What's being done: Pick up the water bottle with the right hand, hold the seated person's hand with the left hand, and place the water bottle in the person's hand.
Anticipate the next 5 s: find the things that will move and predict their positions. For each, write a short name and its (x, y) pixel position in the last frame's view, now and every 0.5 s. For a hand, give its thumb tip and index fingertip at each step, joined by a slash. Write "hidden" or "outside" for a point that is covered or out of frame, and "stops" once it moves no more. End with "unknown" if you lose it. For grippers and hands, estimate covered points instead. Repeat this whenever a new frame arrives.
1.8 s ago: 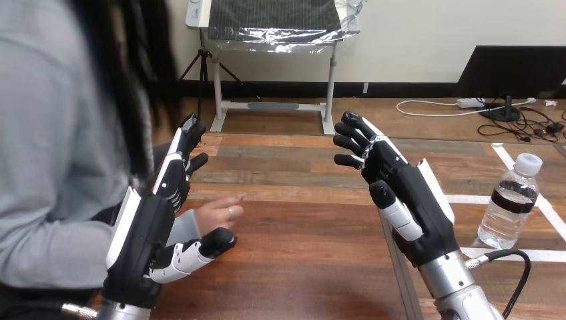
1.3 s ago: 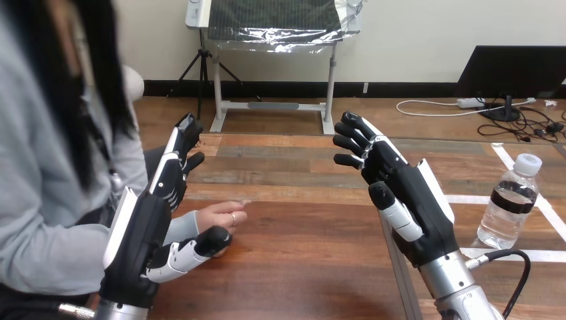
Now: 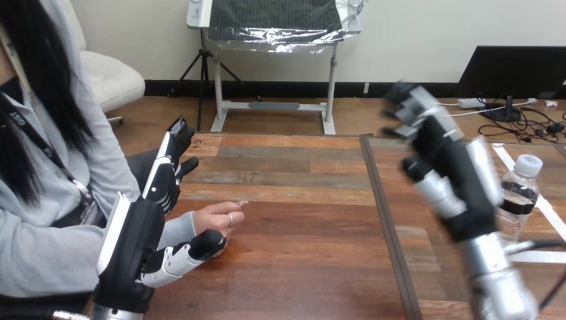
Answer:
left robot hand: (220, 239)/(183, 119) (219, 239)/(182, 118) (220, 240)/(182, 118) (220, 242)/(182, 119) (220, 243)/(182, 119) (219, 243)/(180, 120) (220, 246)/(178, 121) (220, 248)/(178, 121) (217, 247)/(176, 121) stops
right robot hand: (407, 164)/(395, 87) (456, 125)/(462, 43) (493, 93)/(513, 10) (509, 72)/(538, 2) (516, 71)/(552, 17) (523, 79)/(563, 43) (515, 103)/(556, 81) (502, 124)/(547, 108) (494, 141)/(549, 119) (487, 153)/(549, 125) (480, 161)/(539, 136)

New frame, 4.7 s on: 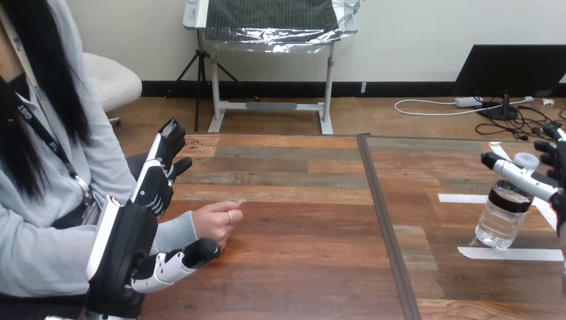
clear water bottle with black label: (509, 202) (509, 202) (506, 201) (501, 200) (494, 199) (487, 198) (481, 199) (475, 200) (468, 200) (463, 196) (452, 190)
left robot hand: (216, 248)/(174, 121) (209, 245)/(170, 120) (208, 246)/(170, 121) (207, 247)/(171, 122) (206, 249)/(170, 124) (203, 252)/(166, 126) (204, 252)/(169, 126) stops
right robot hand: (485, 157)/(547, 129) (478, 163)/(534, 141) (470, 172)/(525, 151) (463, 181)/(515, 161) (456, 191)/(501, 172) (449, 204)/(486, 181) (448, 204)/(477, 183) (447, 203)/(468, 184) (446, 201)/(460, 185) (441, 197)/(452, 182) (432, 190)/(441, 176)

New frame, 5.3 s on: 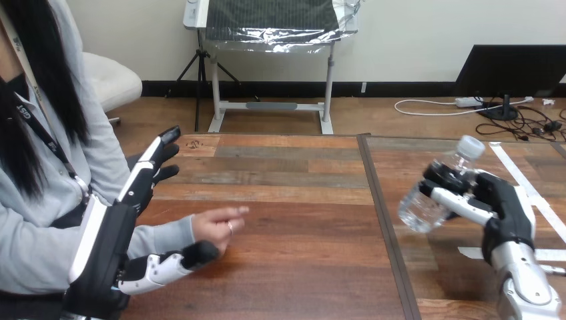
clear water bottle with black label: (440, 185) (424, 177) (408, 169) (401, 158) (396, 147) (400, 138) (404, 131) (408, 131) (409, 133) (402, 134) (396, 135)
left robot hand: (214, 250)/(178, 130) (209, 261)/(178, 145) (204, 272)/(178, 160) (184, 277)/(173, 178) (160, 280)/(167, 196) (154, 284)/(165, 206) (150, 289)/(162, 216) (151, 298)/(159, 231) (156, 301)/(157, 238) stops
right robot hand: (423, 186)/(431, 171) (407, 179)/(413, 163) (391, 173)/(394, 156) (384, 164)/(386, 146) (378, 156)/(380, 136) (382, 147)/(383, 127) (385, 141)/(386, 120) (389, 143)/(390, 121) (389, 144)/(390, 122) (382, 146)/(383, 124) (376, 148)/(376, 125)
person's hand: (248, 209)/(244, 223) (245, 214)/(241, 228) (242, 220)/(238, 232) (247, 222)/(242, 233) (253, 223)/(247, 233) (253, 224)/(247, 235) (253, 225)/(247, 236) (253, 225)/(247, 236) (252, 226)/(246, 238) (253, 231)/(246, 244) (254, 236)/(247, 249)

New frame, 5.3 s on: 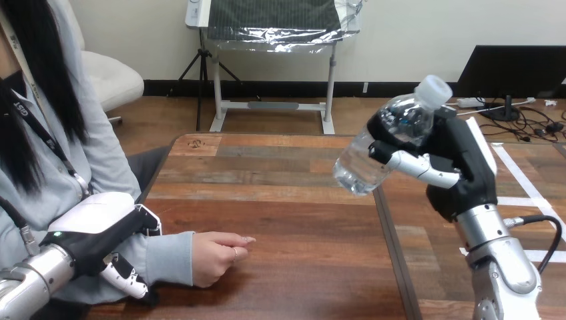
clear water bottle with black label: (392, 136) (378, 145) (360, 154) (345, 168) (329, 183) (322, 194) (311, 201) (304, 207) (303, 210) (304, 208) (305, 205)
left robot hand: (154, 301)/(159, 239) (155, 299)/(160, 239) (155, 298)/(161, 239) (157, 297)/(163, 238) (162, 294)/(170, 233) (171, 287)/(180, 223) (181, 277)/(193, 213) (190, 267)/(203, 204) (195, 266)/(209, 203) (197, 264)/(211, 201) (198, 261)/(212, 198)
right robot hand: (372, 149)/(372, 126) (359, 159)/(357, 134) (344, 169)/(340, 145) (330, 182)/(327, 157) (317, 196)/(312, 173) (310, 205)/(306, 183) (300, 212)/(294, 191) (289, 223)/(284, 202) (289, 225)/(283, 205) (289, 224)/(283, 203) (288, 220)/(283, 200)
person's hand: (255, 240)/(247, 253) (255, 245)/(247, 258) (255, 243)/(249, 259) (255, 232)/(262, 264) (258, 222)/(285, 270) (269, 216)/(297, 264) (279, 223)/(315, 269) (286, 225)/(321, 256) (287, 227)/(318, 252) (288, 226)/(318, 250) (288, 222)/(318, 247)

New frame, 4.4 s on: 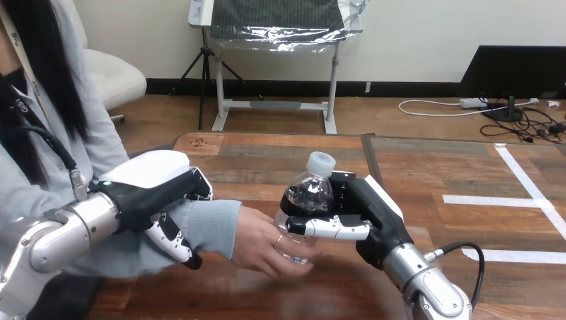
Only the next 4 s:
clear water bottle with black label: (304, 209) (304, 205) (306, 202) (307, 197) (306, 184) (311, 172) (315, 171) (307, 177) (299, 181)
left robot hand: (196, 264)/(210, 202) (198, 262)/(212, 199) (199, 260)/(213, 196) (201, 256)/(215, 192) (205, 243)/(220, 179) (213, 229)/(232, 159) (219, 224)/(238, 138) (218, 231)/(232, 132) (217, 238)/(226, 133)
right robot hand: (289, 225)/(283, 204) (288, 221)/(283, 201) (289, 218)/(285, 197) (290, 215)/(286, 190) (287, 209)/(289, 166) (282, 196)/(286, 144) (288, 182)/(288, 135) (296, 174)/(292, 135) (300, 171)/(294, 135)
person's hand: (287, 226)/(318, 251) (288, 223)/(317, 248) (289, 220)/(318, 244) (291, 215)/(318, 239) (293, 204)/(319, 229) (297, 194)/(326, 219) (298, 191)/(329, 214) (291, 194)/(317, 218) (285, 196)/(307, 222)

